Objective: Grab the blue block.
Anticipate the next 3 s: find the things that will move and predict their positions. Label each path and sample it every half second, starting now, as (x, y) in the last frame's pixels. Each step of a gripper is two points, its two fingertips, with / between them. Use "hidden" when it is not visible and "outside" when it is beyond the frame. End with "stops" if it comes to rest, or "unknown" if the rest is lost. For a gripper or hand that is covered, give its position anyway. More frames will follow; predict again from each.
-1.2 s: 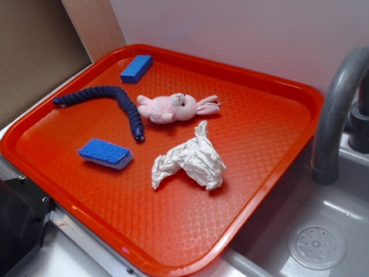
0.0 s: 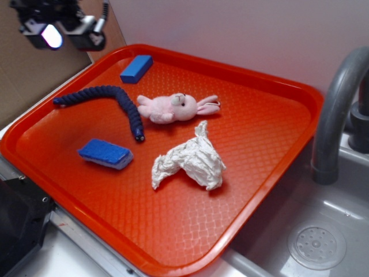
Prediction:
blue block: (136, 69) (136, 69) (136, 69) (136, 69) (137, 69) (118, 56) (106, 49)
robot's right gripper: (61, 42)/(95, 42) (93, 50)/(127, 48) (111, 62)/(144, 60) (119, 68)/(150, 68) (125, 67)/(151, 67) (117, 71)/(142, 75) (92, 28)/(121, 33)

